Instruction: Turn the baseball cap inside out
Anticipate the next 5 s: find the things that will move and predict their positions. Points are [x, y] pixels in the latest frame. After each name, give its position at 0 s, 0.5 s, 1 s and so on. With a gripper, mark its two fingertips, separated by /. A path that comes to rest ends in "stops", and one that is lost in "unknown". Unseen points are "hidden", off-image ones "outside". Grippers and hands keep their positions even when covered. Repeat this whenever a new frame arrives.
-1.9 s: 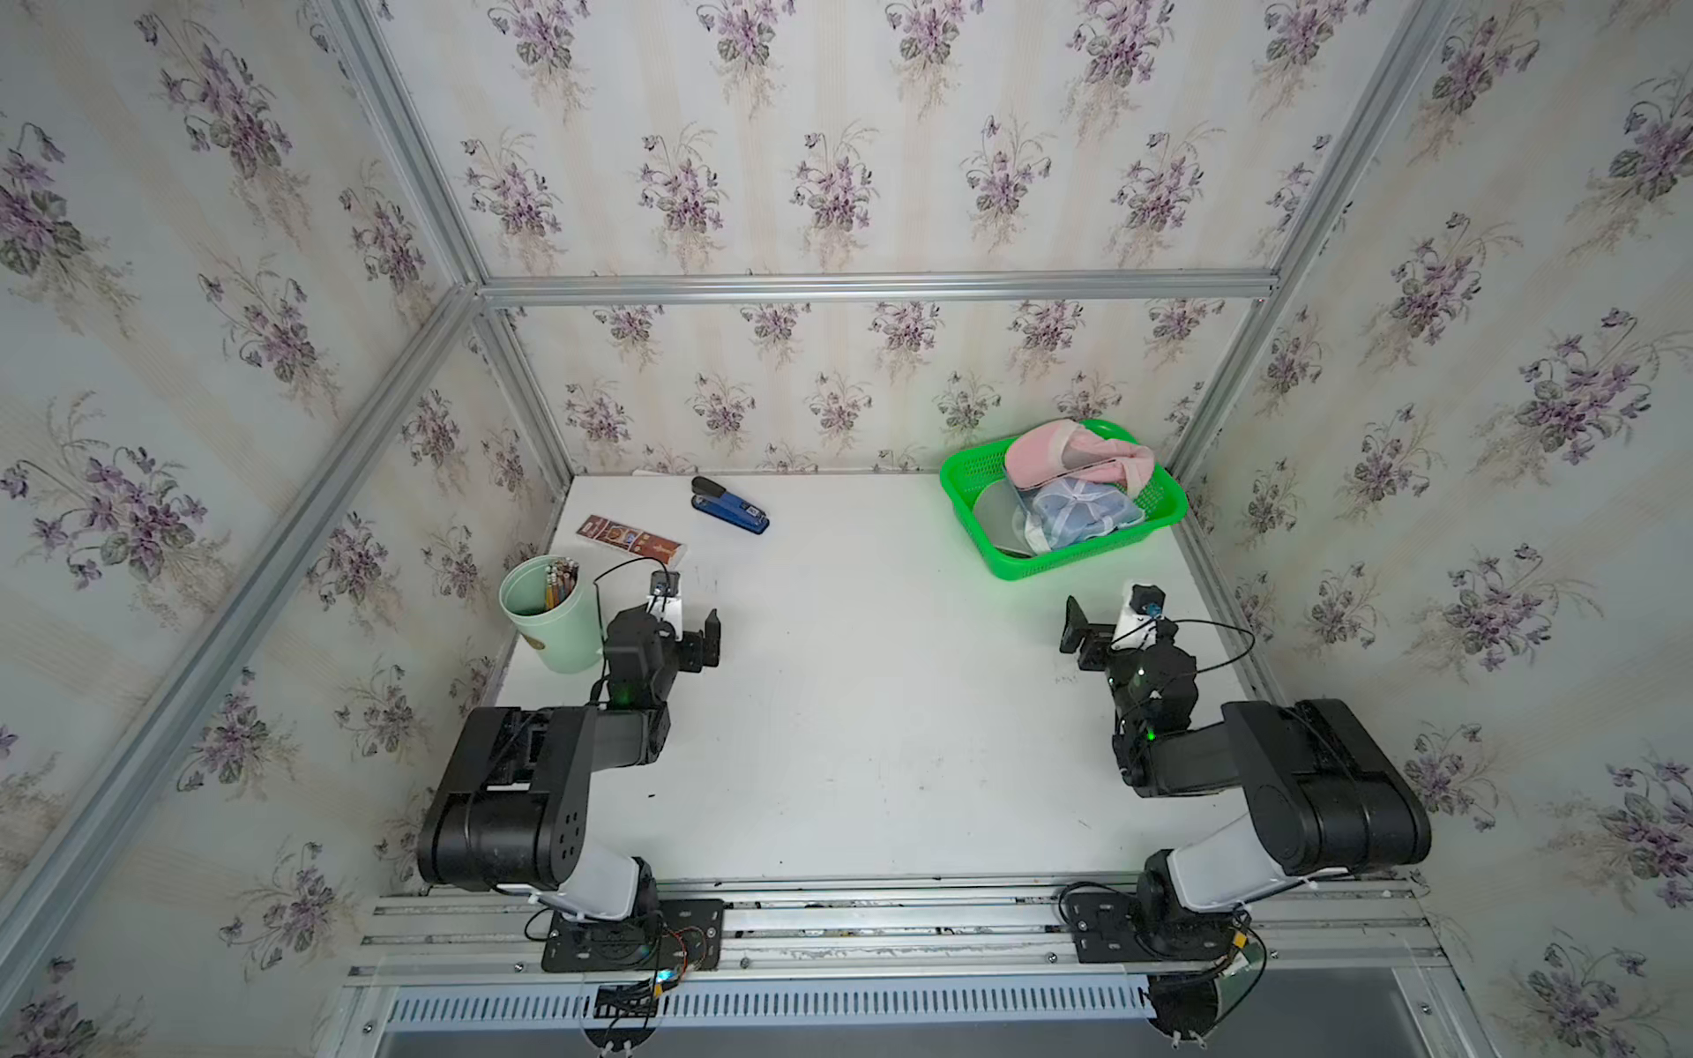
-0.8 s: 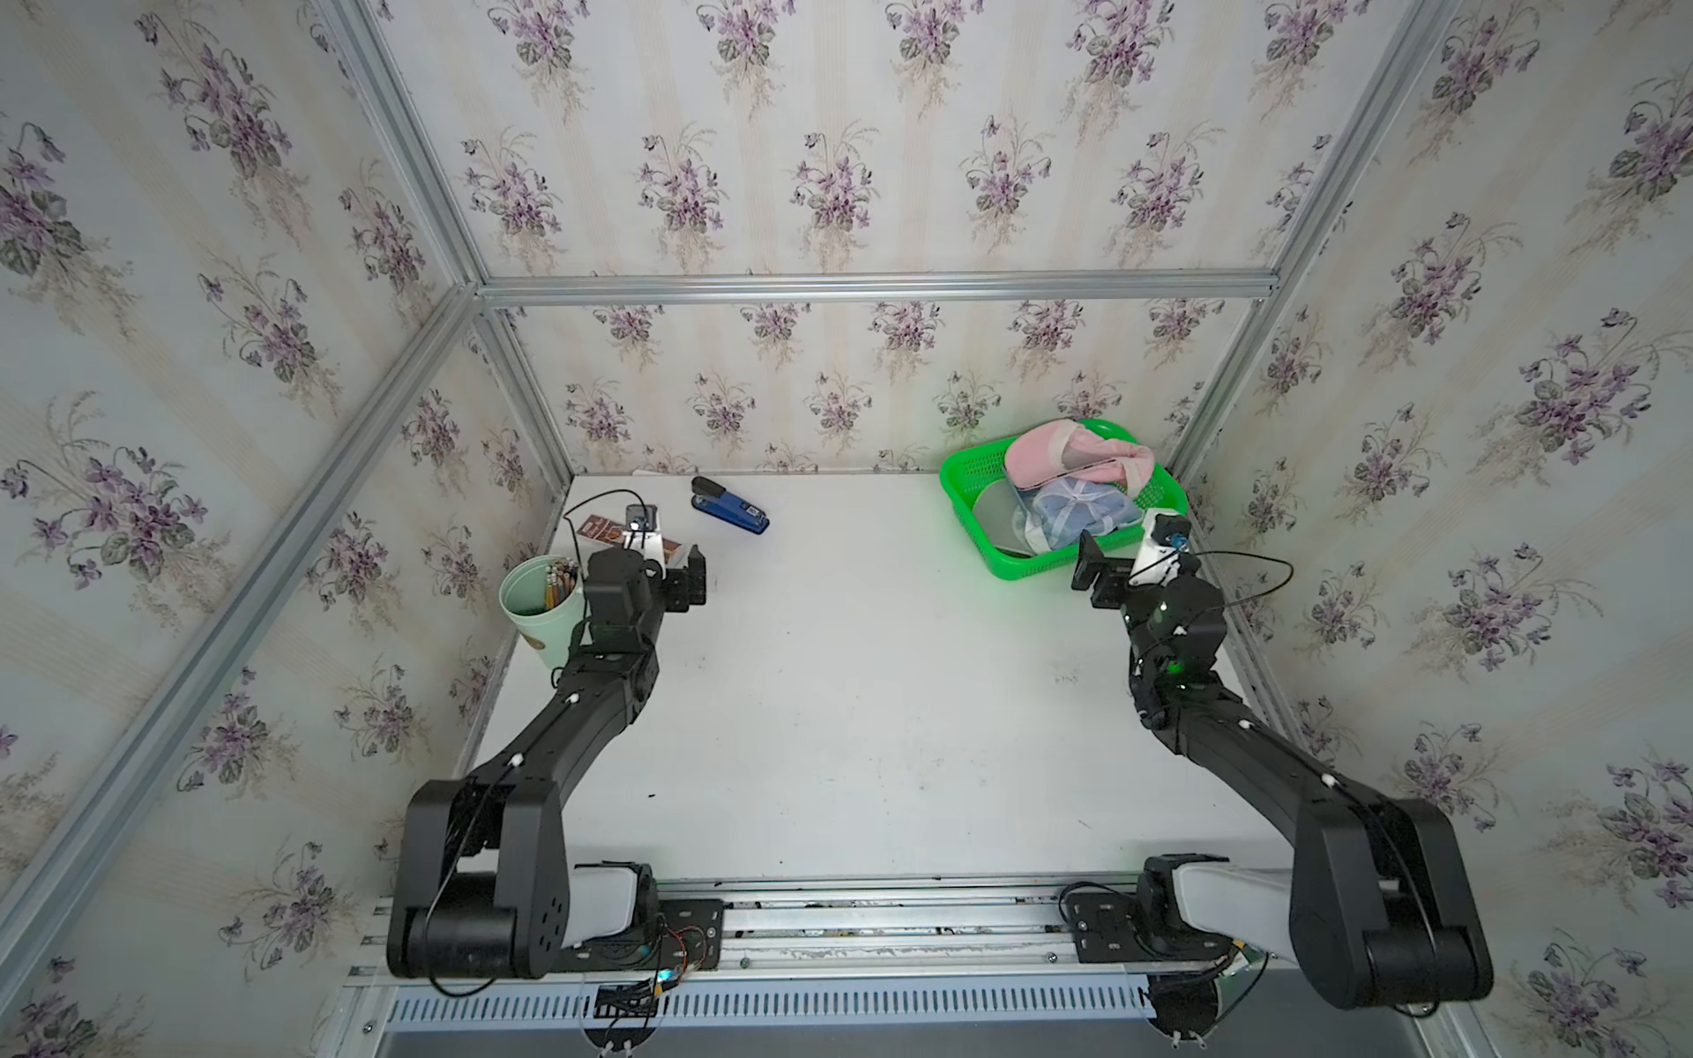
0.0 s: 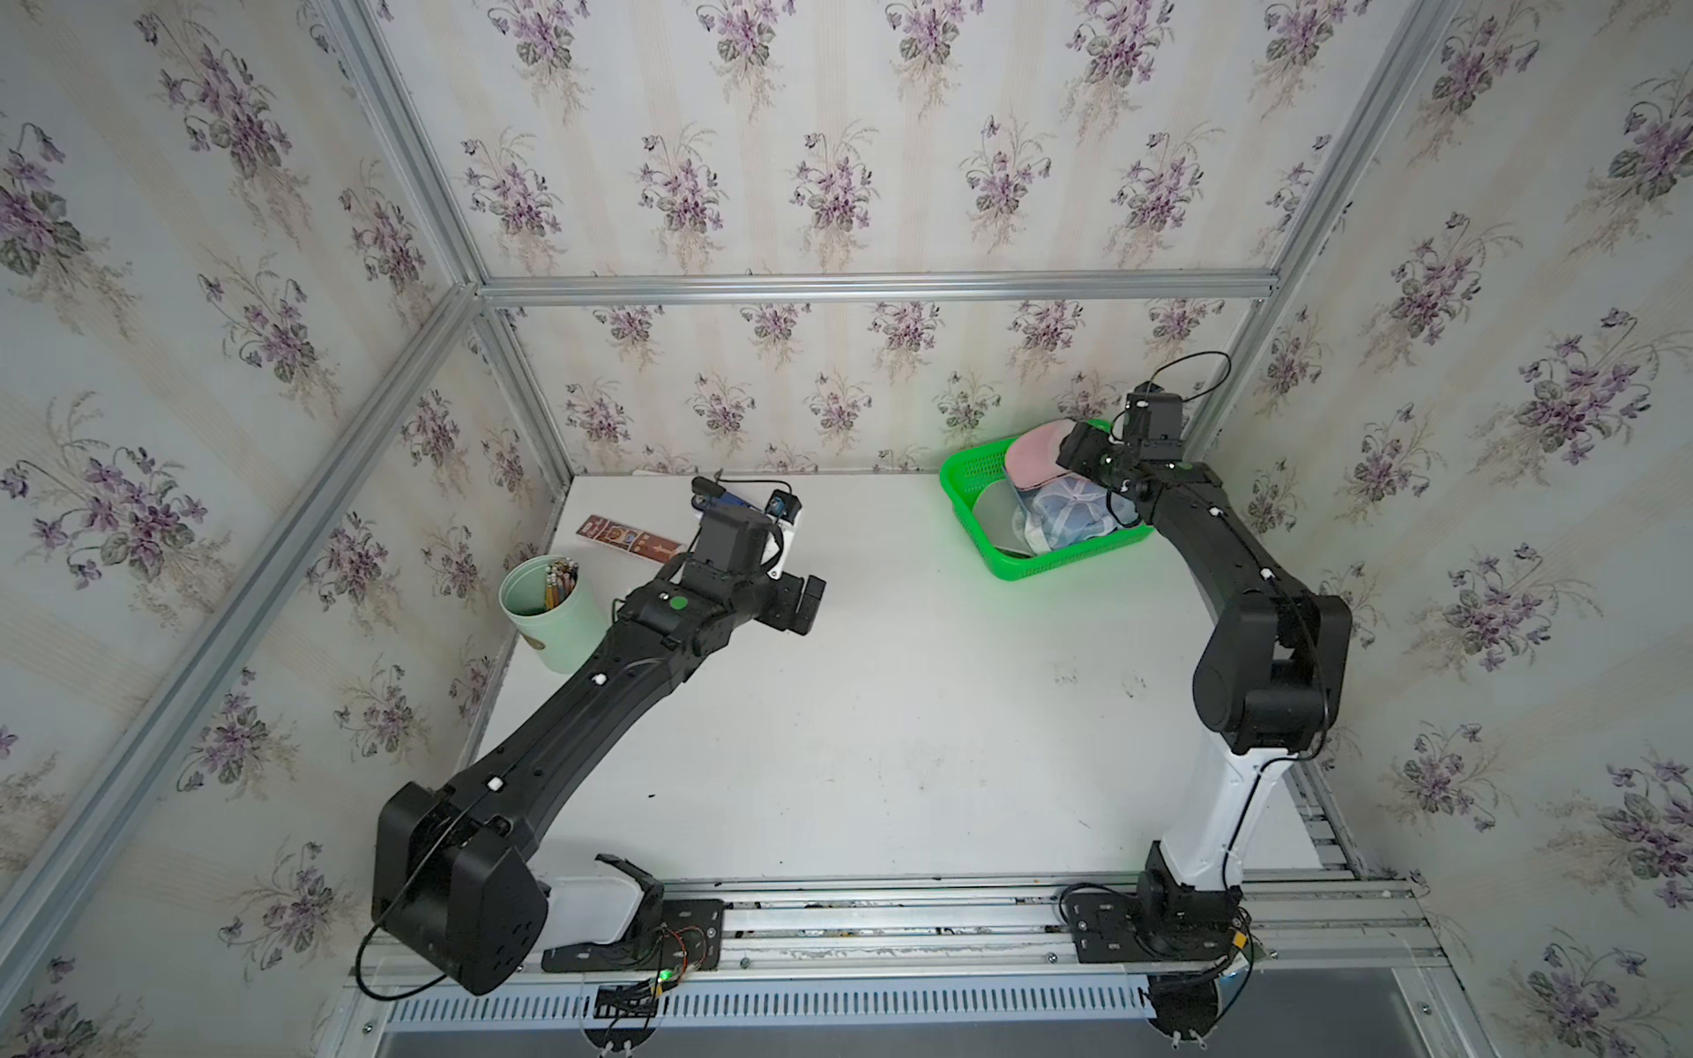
pink baseball cap: [1074, 460] [1071, 460] [1057, 444] [1013, 470] [943, 534] [876, 608] [869, 604] [857, 591] [851, 599] [869, 593] [881, 585]
robot's left gripper: [755, 562]/[818, 588] [762, 603]/[823, 628] [764, 601]/[826, 626] [778, 591]/[841, 612] [790, 581]/[854, 584] [802, 638]/[856, 636] [812, 640]/[848, 637] [836, 639]/[841, 638] [836, 623]/[840, 627] [828, 599]/[828, 602] [844, 601]/[843, 604]
robot's right gripper: [1065, 442]/[1109, 464] [1052, 457]/[1080, 482] [1055, 473]/[1057, 474] [1063, 461]/[1066, 463] [964, 596]/[967, 597] [903, 662]/[905, 662] [899, 650]/[901, 651] [895, 648]/[907, 651] [932, 630]/[959, 631] [991, 601]/[1017, 607] [964, 563]/[992, 566]

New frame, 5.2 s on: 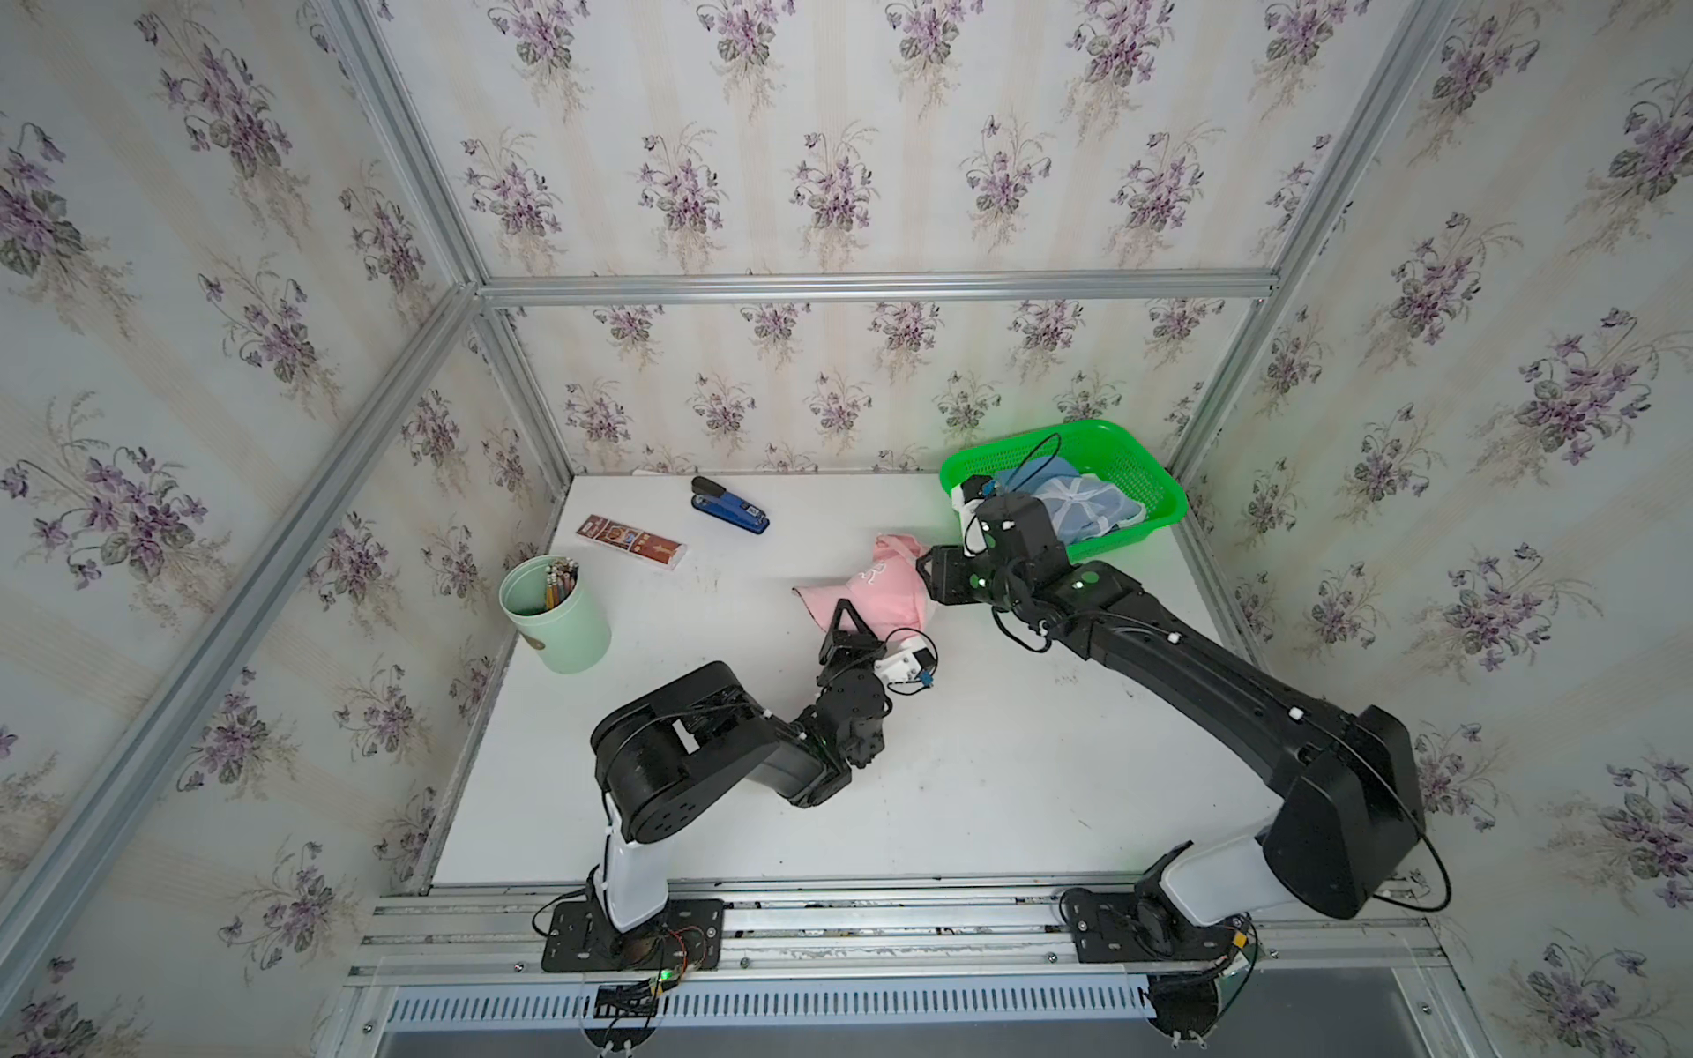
pink baseball cap: [876, 587] [890, 585] [900, 587] [883, 608] [853, 622] [879, 633] [881, 639] [884, 628] [886, 606] [871, 583] [859, 566]
robot's left gripper: [846, 603]/[844, 605] [850, 604]/[849, 607] [854, 588]/[854, 591] [830, 634]/[830, 638] [810, 634]/[809, 638] [846, 643]/[845, 646] [851, 646]/[849, 649] [844, 640]/[842, 643] [817, 605]/[818, 609] [795, 597]/[798, 602] [779, 597]/[783, 601]
robot's right gripper: [921, 563]/[952, 562] [927, 596]/[935, 596] [970, 615]/[972, 617] [956, 608]/[962, 613] [969, 550]/[994, 555] [896, 575]/[928, 565] [906, 600]/[934, 587] [937, 610]/[941, 609] [966, 609]/[968, 610] [965, 617]/[966, 619] [927, 586]/[939, 591]

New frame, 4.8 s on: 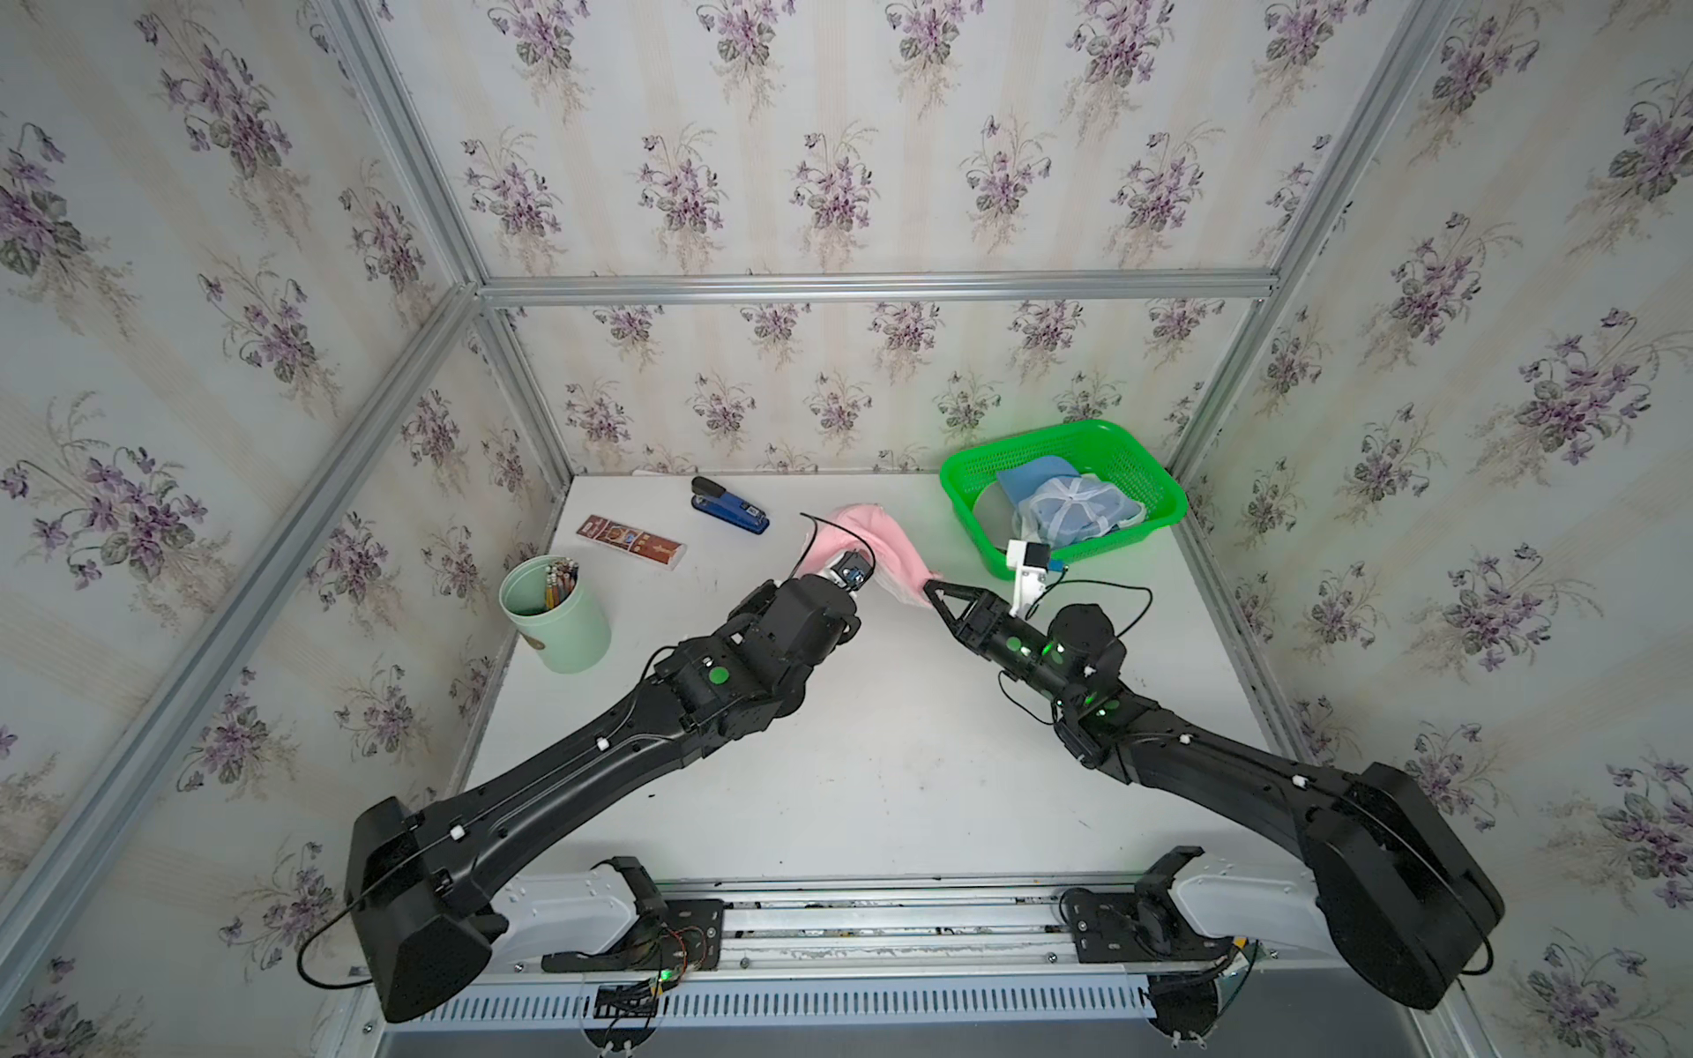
pink baseball cap: [857, 561] [862, 574] [857, 619] [846, 627] [831, 606] [815, 590] [806, 591] [796, 592] [836, 634] [837, 620] [835, 615]
robot's left gripper: [786, 591]/[790, 595] [784, 605]/[788, 609] [805, 625]/[809, 629] [808, 647]/[813, 651] [782, 636]/[787, 639] [760, 619]/[765, 622] [785, 631]/[790, 635] [747, 617]/[752, 620] [773, 632]/[777, 636] [776, 611]/[776, 617] [768, 601]/[767, 607]
robot's right gripper: [928, 584]/[934, 589] [952, 602]/[973, 601] [897, 632]/[901, 630] [853, 546]/[857, 545] [853, 527]/[880, 520] [891, 595]/[900, 591] [851, 573]/[853, 572] [864, 570]/[894, 562] [912, 605]/[948, 582] [904, 643]/[925, 603] [895, 672]/[913, 628]

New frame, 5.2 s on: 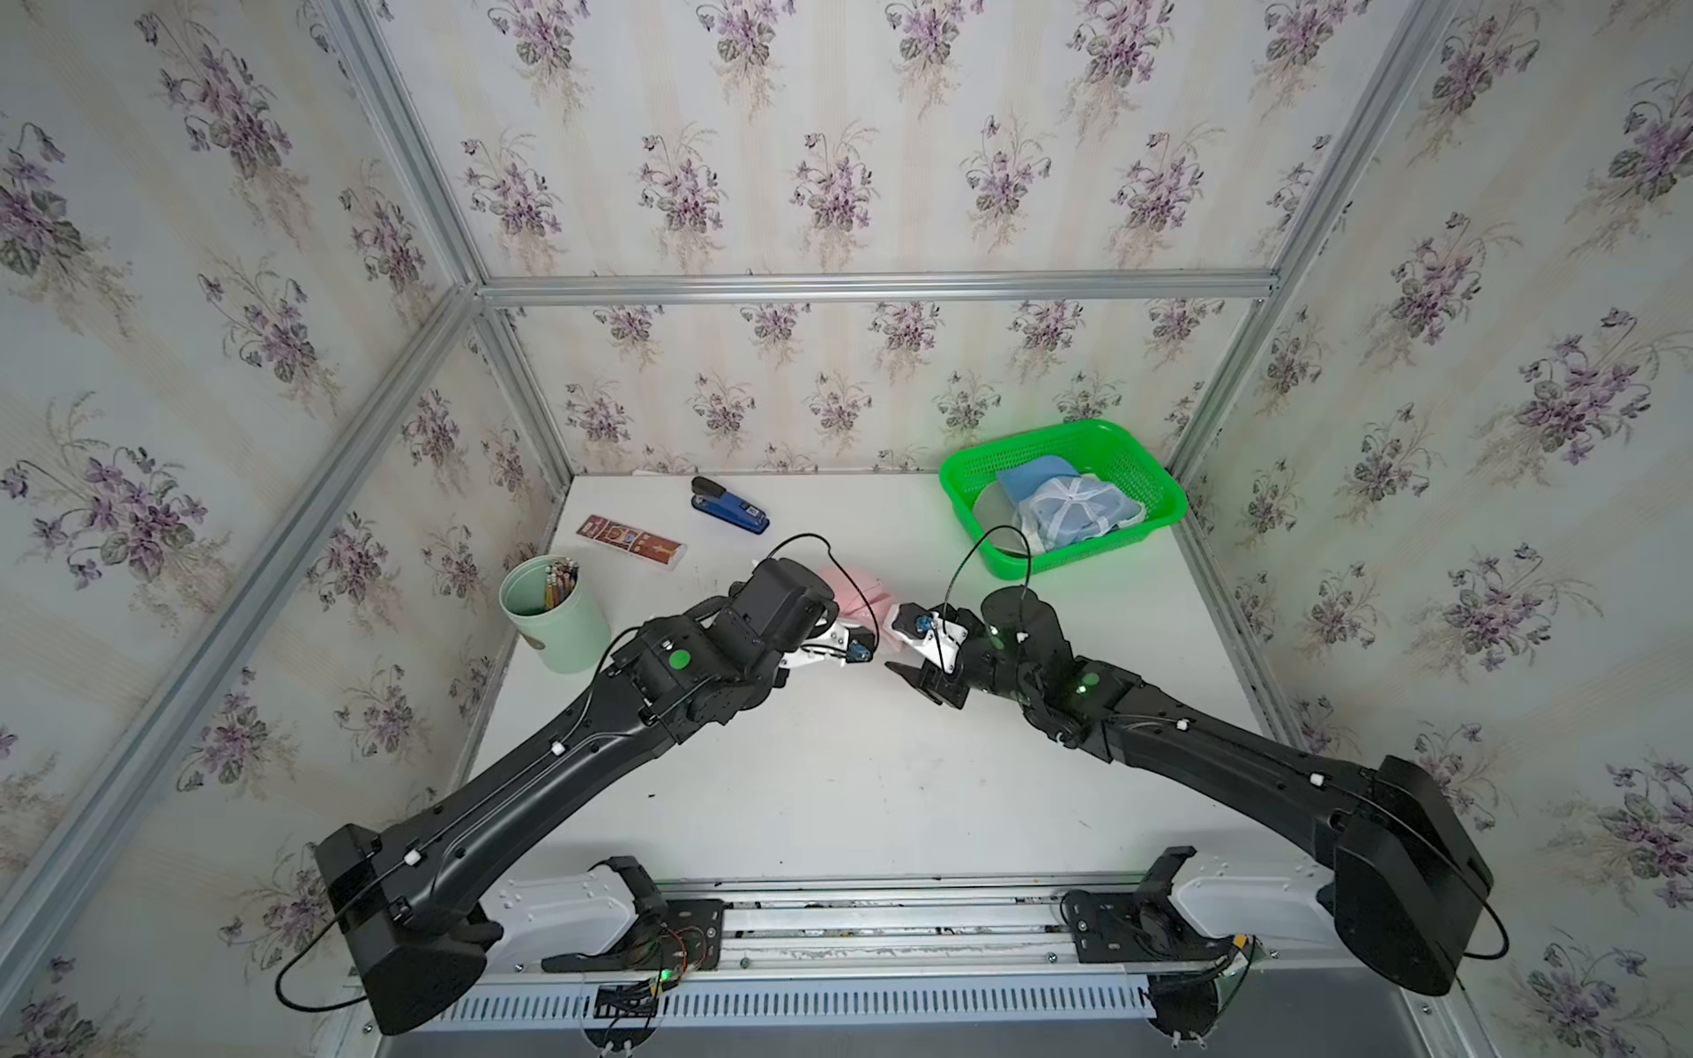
pink baseball cap: [836, 619] [836, 601] [859, 547] [810, 492] [815, 502] [838, 527] [851, 540] [857, 542] [868, 545] [876, 537] [860, 534]
robot's left gripper: [771, 605]/[770, 611] [761, 593]/[761, 601] [759, 547]/[765, 557] [731, 546]/[738, 551] [755, 554]/[762, 558] [777, 570]/[782, 574] stops
robot's right gripper: [889, 663]/[907, 621] [891, 637]/[893, 633] [922, 535]/[927, 534] [903, 539]/[920, 537] [939, 574]/[976, 564] [916, 563]/[948, 547] [944, 558]/[976, 543] [929, 553]/[959, 540] [928, 526]/[930, 525] [911, 522]/[923, 523] [922, 560]/[944, 560]

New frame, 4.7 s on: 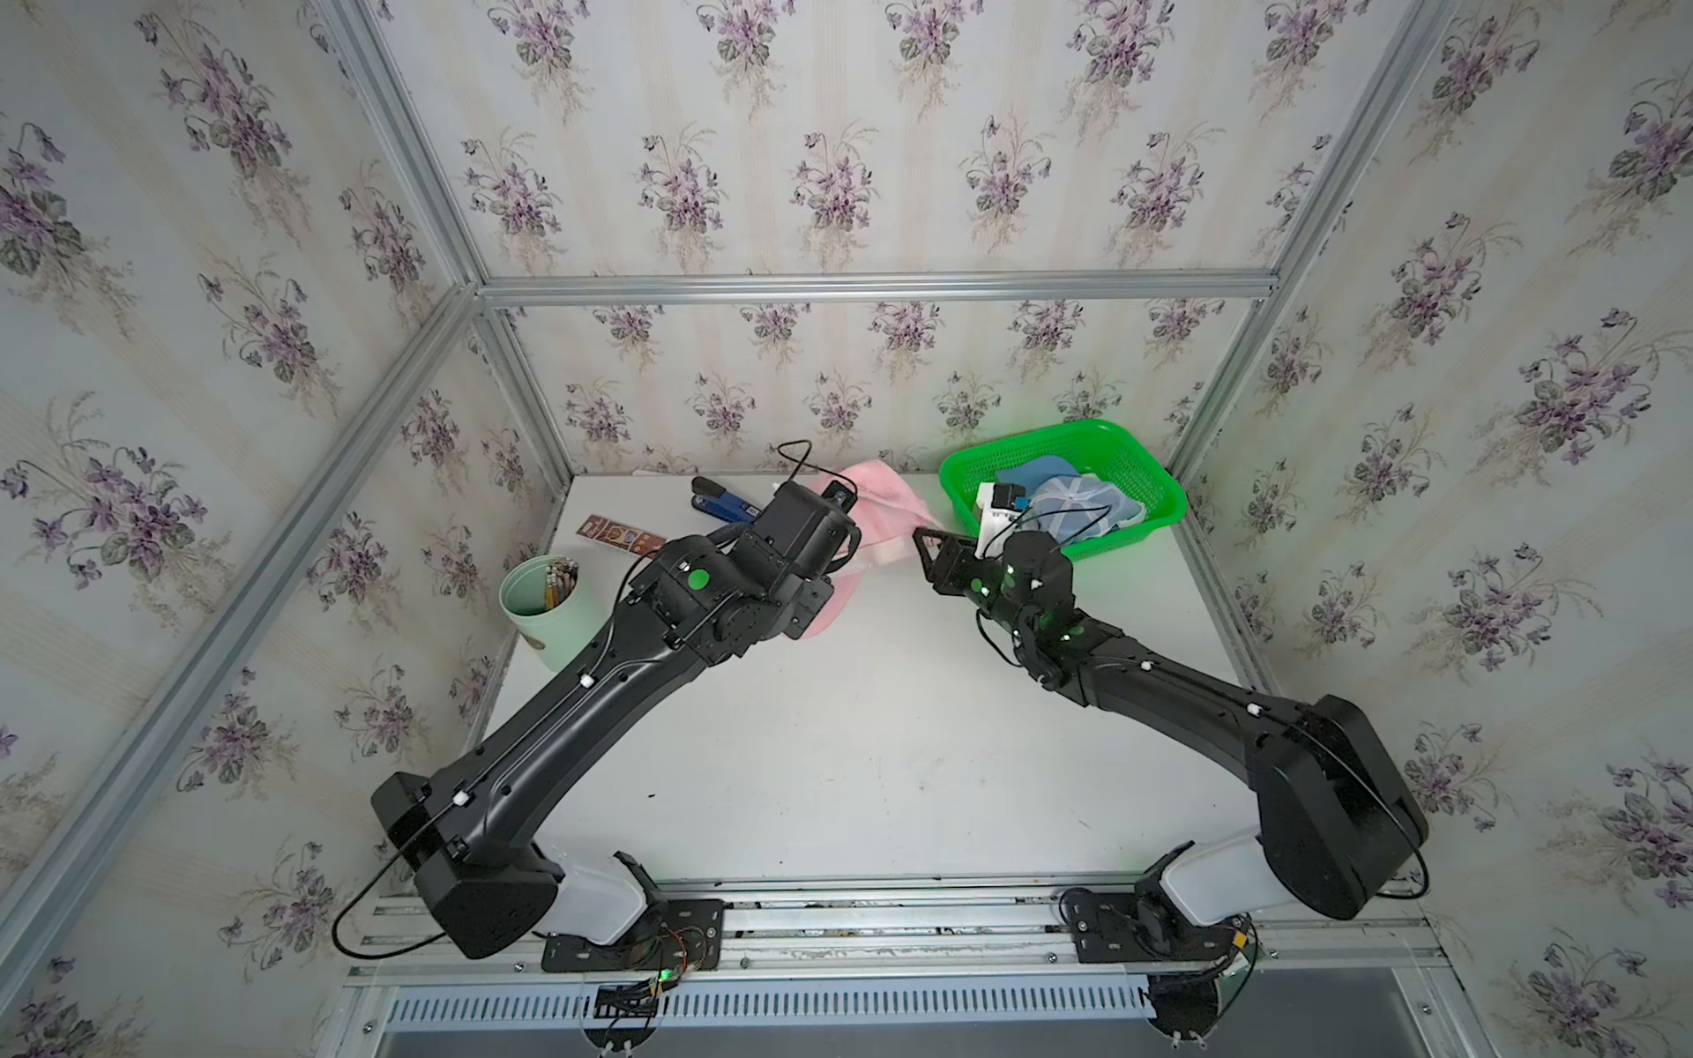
pink baseball cap: [857, 537] [862, 532] [849, 556] [836, 581] [823, 606] [828, 606] [833, 612] [833, 614] [824, 604] [814, 595] [806, 563]
robot's left gripper: [784, 568]/[788, 572] [787, 559]/[792, 563] [806, 583]/[811, 587] [807, 613]/[812, 617] [780, 593]/[787, 597] [789, 590]/[794, 593] [800, 593]/[805, 596] [799, 597]/[804, 599] [801, 596]/[806, 599] [799, 599]/[804, 602] [774, 555]/[778, 558]
robot's right gripper: [916, 532]/[936, 535] [896, 593]/[900, 592] [876, 528]/[878, 527] [896, 477]/[898, 476] [889, 536]/[897, 533] [882, 579]/[887, 577] [858, 586]/[860, 585] [848, 569]/[851, 569] [826, 550]/[828, 549] [827, 526]/[830, 526] [872, 601]/[888, 594]

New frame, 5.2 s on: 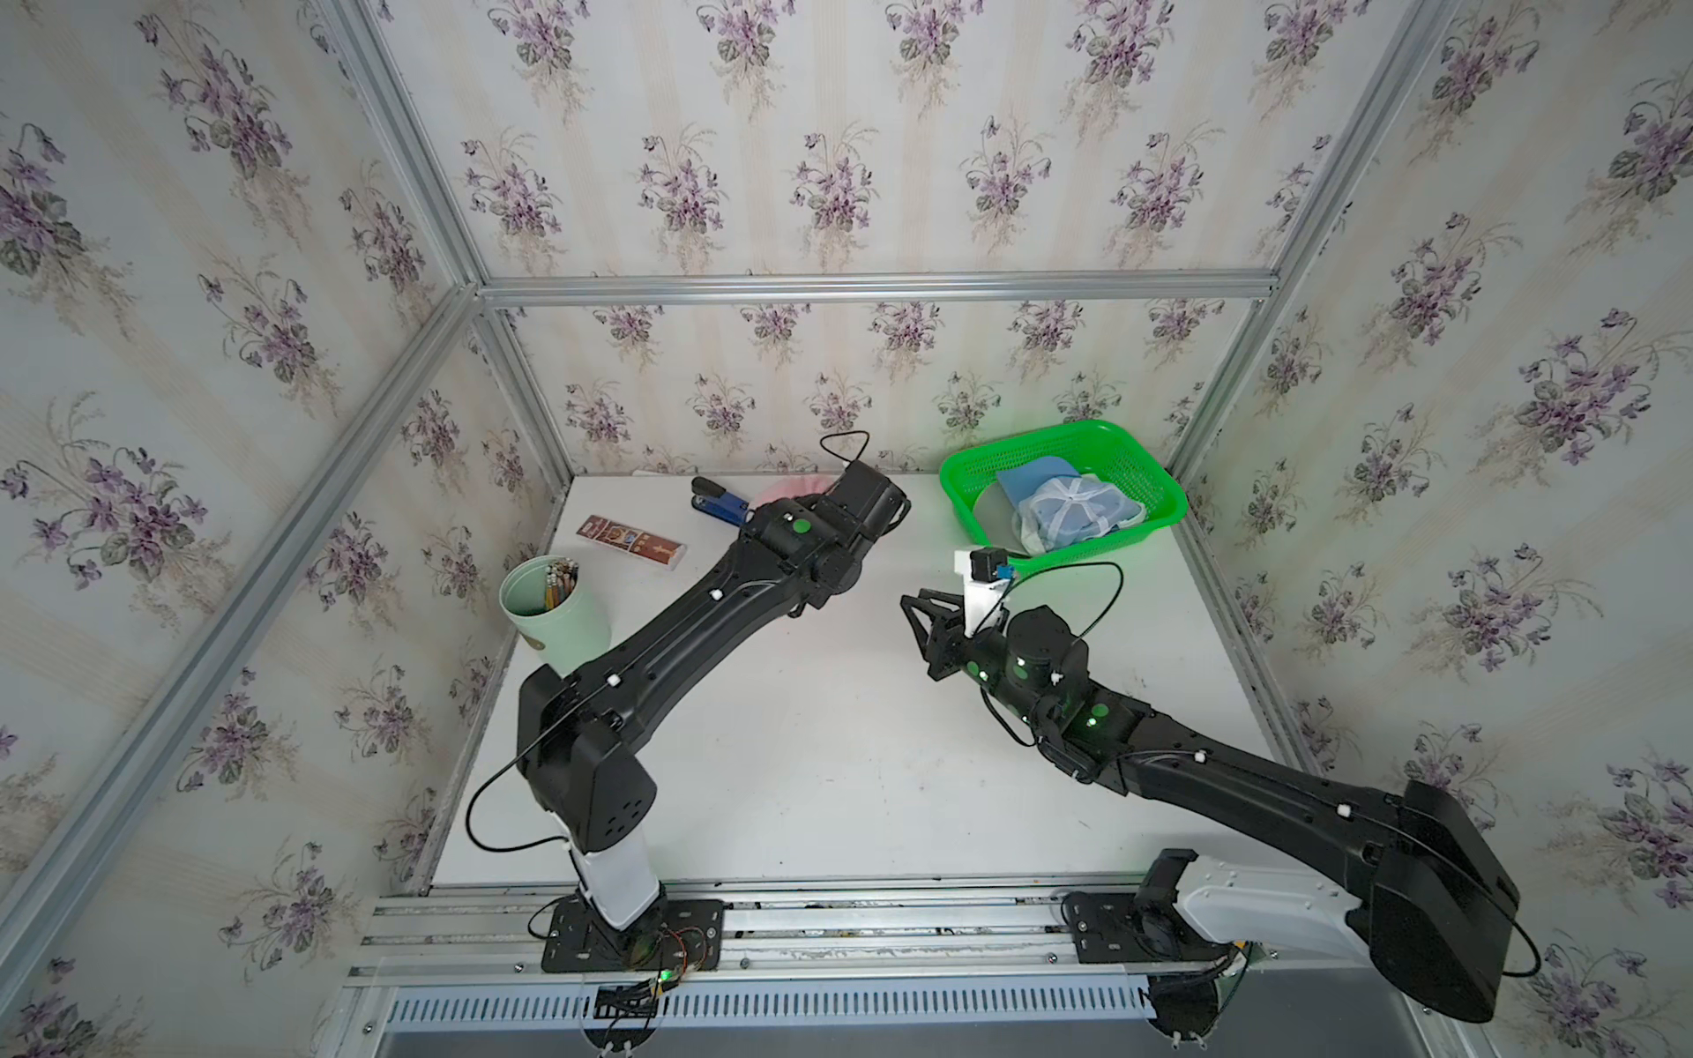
pink baseball cap: [804, 516] [839, 439] [828, 447] [822, 489] [819, 521] [823, 544] [842, 573] [849, 592] stops
robot's left gripper: [785, 531]/[788, 534] [848, 454]/[847, 458] [844, 465]/[844, 468] [837, 509]/[836, 512] [838, 543]/[836, 549] [849, 545]/[840, 582] [846, 580]/[859, 631] [848, 631]/[876, 688] [814, 576]/[868, 619] [759, 548]/[826, 569] [772, 587]/[838, 610]
robot's right gripper: [904, 598]/[921, 592] [945, 605]/[962, 603] [956, 612]/[972, 611] [945, 615]/[961, 613] [939, 614]/[953, 612] [934, 606]/[949, 604] [935, 598]/[949, 596] [940, 591]/[954, 589] [962, 543]/[986, 543] [1001, 517]/[1028, 519] [992, 510]/[1017, 508]

